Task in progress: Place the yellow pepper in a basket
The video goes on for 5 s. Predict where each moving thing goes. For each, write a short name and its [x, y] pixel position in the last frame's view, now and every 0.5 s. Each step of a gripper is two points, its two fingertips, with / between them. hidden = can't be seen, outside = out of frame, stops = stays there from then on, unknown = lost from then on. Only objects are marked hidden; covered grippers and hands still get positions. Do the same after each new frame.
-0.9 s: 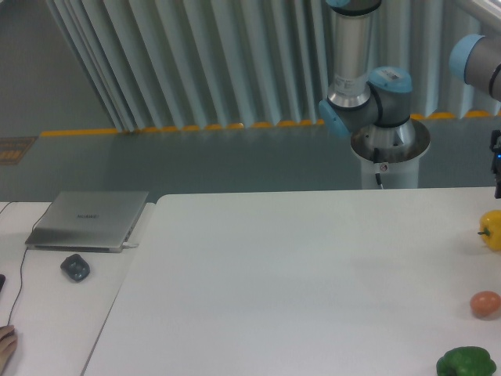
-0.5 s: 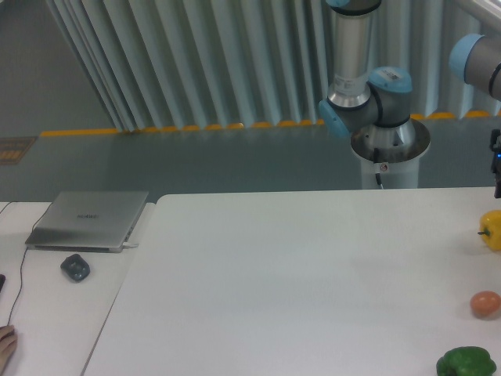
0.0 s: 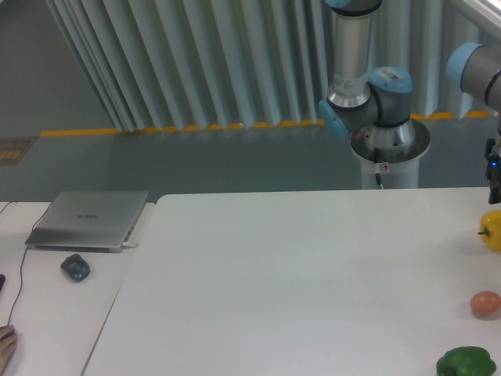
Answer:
yellow pepper: [493, 230] [493, 230] [493, 230] [493, 230] [493, 230] [493, 230] [494, 231] [497, 226] [499, 215] hidden hidden
gripper: outside/[496, 204] outside/[487, 208] outside/[495, 204] outside/[494, 201] outside/[487, 203] outside/[488, 209] outside/[487, 215] outside outside outside outside

